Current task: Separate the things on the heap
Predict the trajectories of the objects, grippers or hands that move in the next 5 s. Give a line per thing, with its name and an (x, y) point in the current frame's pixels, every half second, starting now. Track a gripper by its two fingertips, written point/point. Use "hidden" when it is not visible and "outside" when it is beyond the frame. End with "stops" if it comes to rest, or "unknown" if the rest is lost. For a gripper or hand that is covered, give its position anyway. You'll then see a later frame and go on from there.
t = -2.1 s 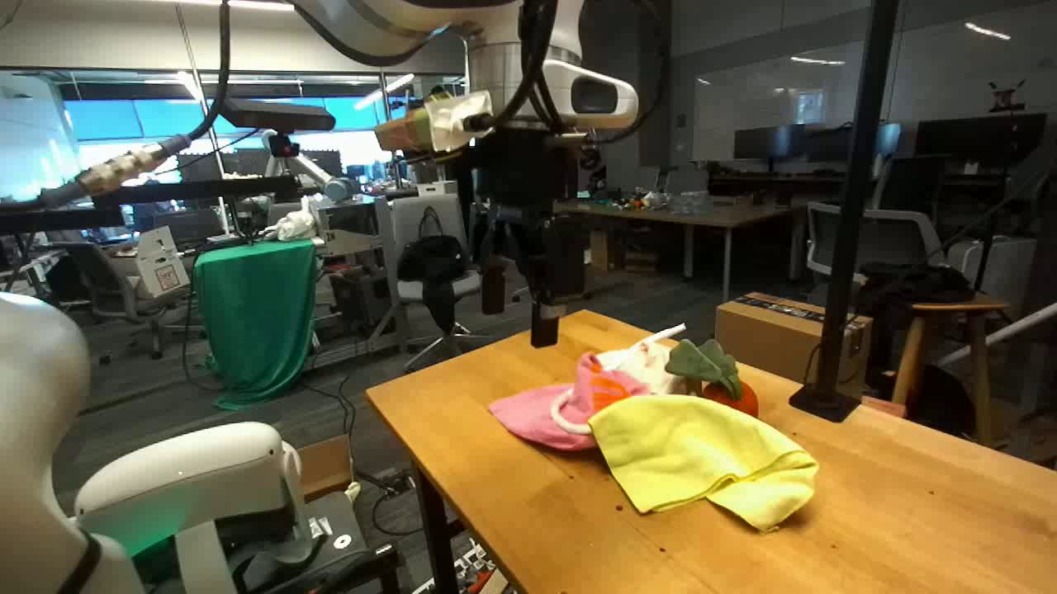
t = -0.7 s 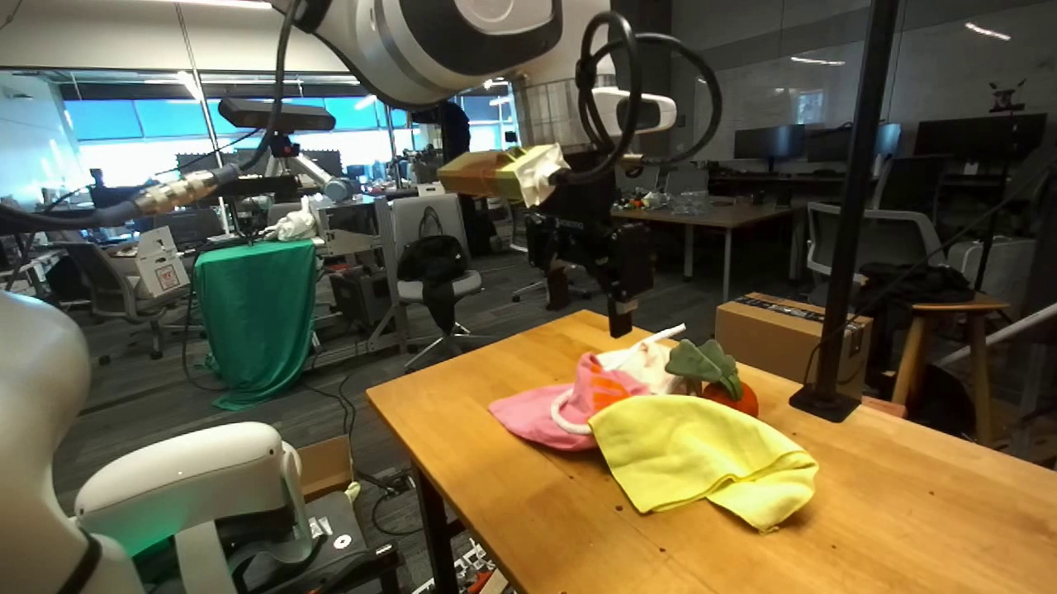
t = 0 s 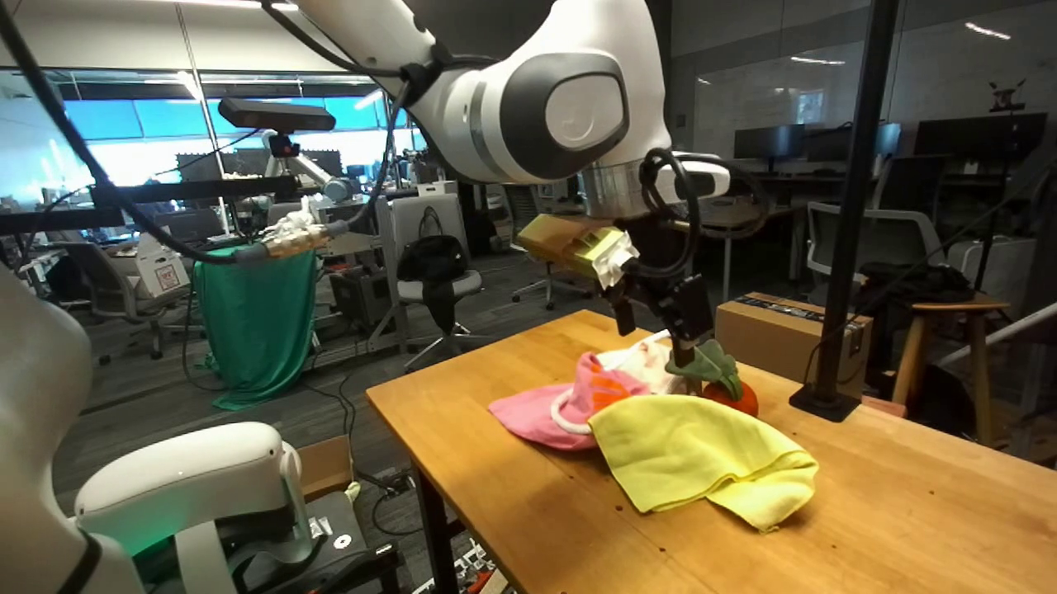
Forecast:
yellow cloth: (704, 457) (704, 457) (704, 457) (704, 457) (704, 457) (704, 457) (705, 457) (711, 452) (730, 424) (755, 381) (809, 429)
gripper: (685, 362)/(630, 334) (703, 406)/(657, 371) (709, 427)/(669, 390) (709, 423)/(672, 389) (708, 424)/(673, 391) (720, 437)/(687, 404) (718, 432)/(704, 417) (719, 424)/(716, 422) (750, 380)/(748, 377) (783, 333)/(781, 330) (852, 379)/(850, 376)

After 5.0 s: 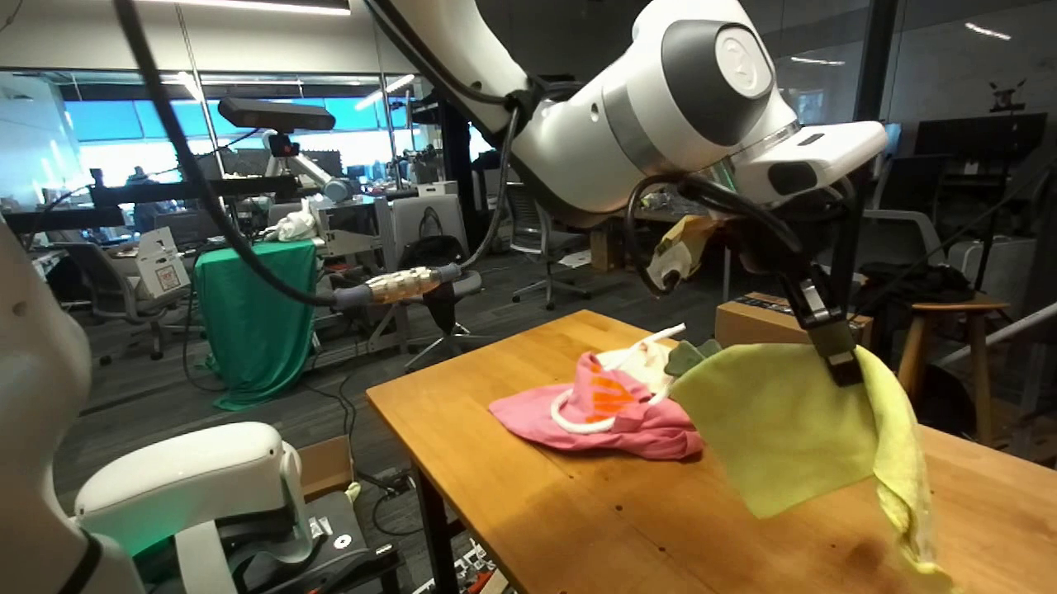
yellow cloth: (809, 429) (871, 505) (888, 558) (842, 583) (799, 581) stops
gripper: (852, 379)/(850, 376) (931, 465)/(929, 460) (1001, 554)/(1001, 548) (995, 588)/(998, 547) (832, 512)/(841, 465) (660, 425)/(667, 391) (581, 408)/(585, 374) (550, 424)/(547, 389) (553, 437)/(541, 405) (577, 430)/(559, 401) (594, 432)/(574, 403)

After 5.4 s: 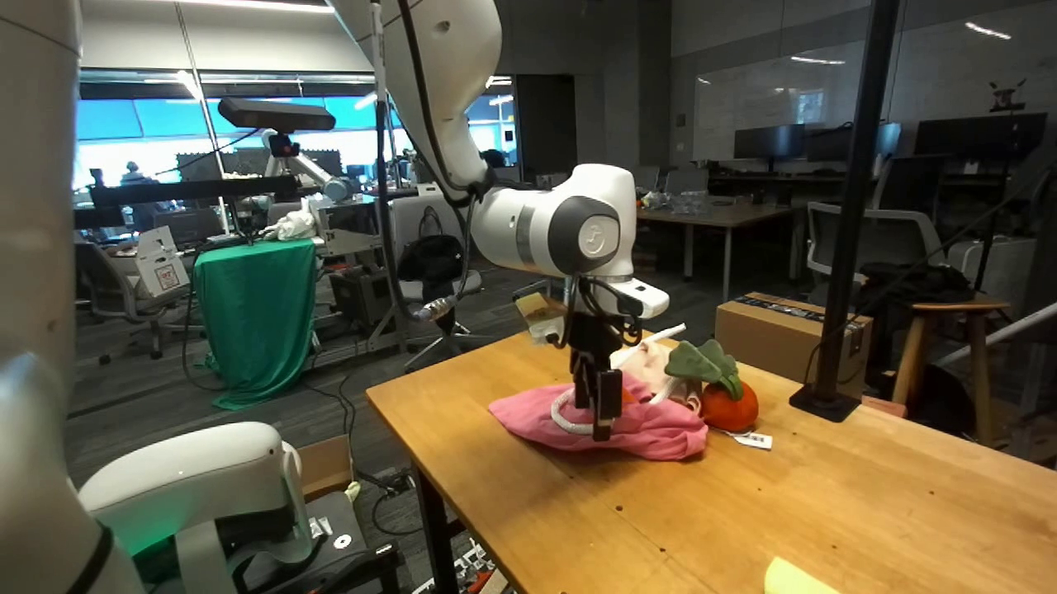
gripper: (602, 438)/(583, 408) (610, 426)/(590, 399) (614, 436)/(595, 408) (613, 445)/(594, 417) (608, 448)/(591, 418) (603, 445)/(589, 416) (595, 454)/(583, 424) (592, 457)/(580, 427) (596, 451)/(586, 421) (600, 459)/(592, 428) (605, 459)/(598, 432)

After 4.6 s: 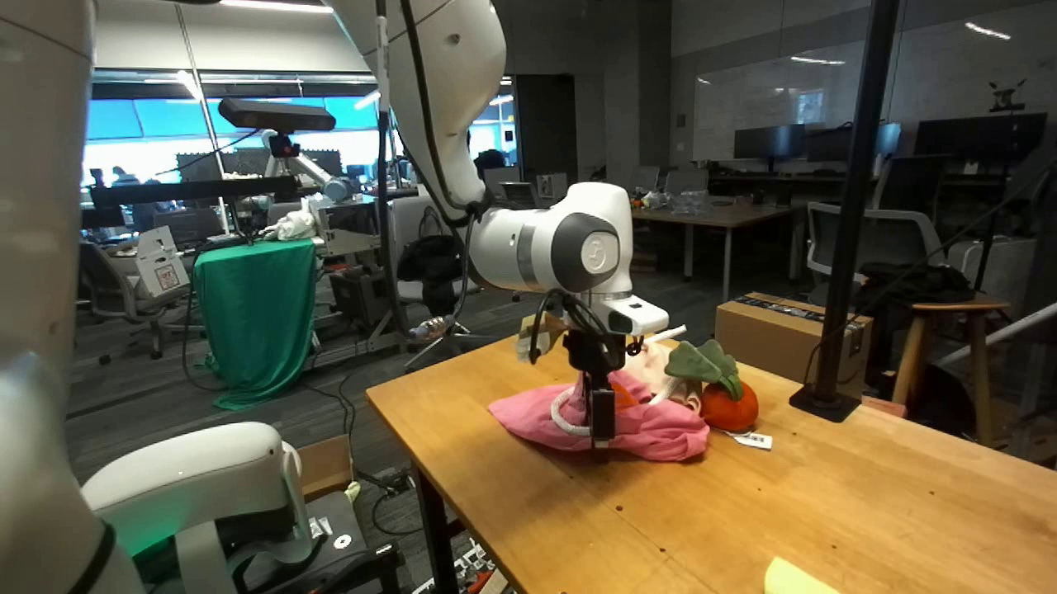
white rope: (618, 389) (620, 393) (624, 398) (627, 397) (642, 384) (694, 362) (759, 349) (820, 331) (884, 305) (904, 301) (922, 281)
red plush radish with green leaves: (717, 386) (717, 386) (717, 386) (717, 386) (720, 384) (745, 394) (788, 413) (803, 416) stops
gripper: (601, 461)/(593, 430) (607, 457)/(601, 432) (614, 443)/(612, 437) (616, 439)/(615, 435) (643, 409)/(643, 405) (701, 362)/(700, 358) (780, 344)/(779, 340) (867, 310)/(866, 306) (953, 260)/(952, 256) (996, 233)/(997, 228) (1018, 211)/(1020, 207)

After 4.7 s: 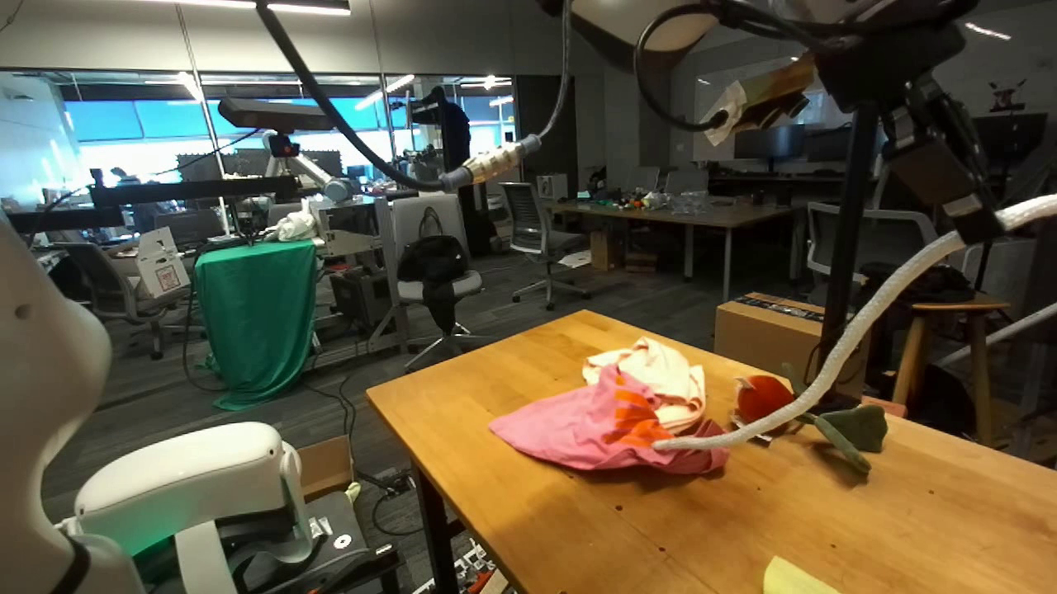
white rope: (908, 302) (929, 270) (945, 244) (957, 225) (986, 267) (1009, 315) (1020, 354) (1005, 382) (994, 421) (969, 452) (961, 469)
gripper: (998, 237)/(1000, 233) (1026, 192)/(1028, 188) (1032, 148)/(1033, 143) (1029, 112)/(1031, 107) outside outside outside (1026, 308)/(1029, 301) (1007, 360)/(1009, 355) (944, 400)/(945, 394) (928, 445)/(930, 440)

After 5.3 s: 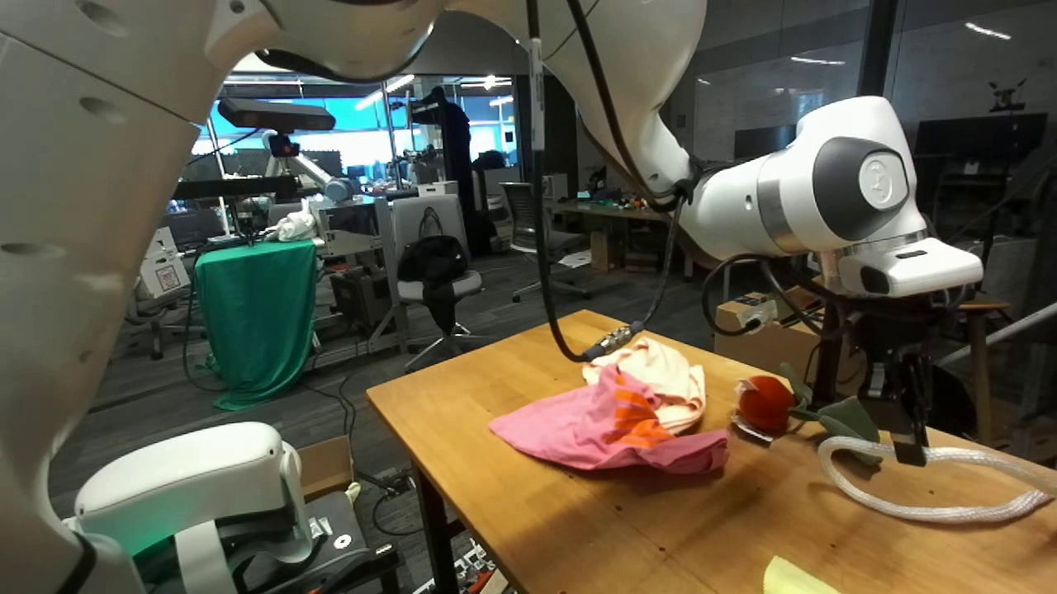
white rope: (956, 480) (946, 504) (936, 528) (930, 545) stops
gripper: (917, 465)/(920, 460) (901, 479)/(904, 475) (890, 497)/(908, 482) (847, 470)/(878, 439) (737, 424)/(760, 397) (666, 419)/(682, 391) (605, 417)/(605, 383) (585, 432)/(572, 396) (607, 419)/(585, 388) (619, 404)/(594, 376) (624, 394)/(596, 369)

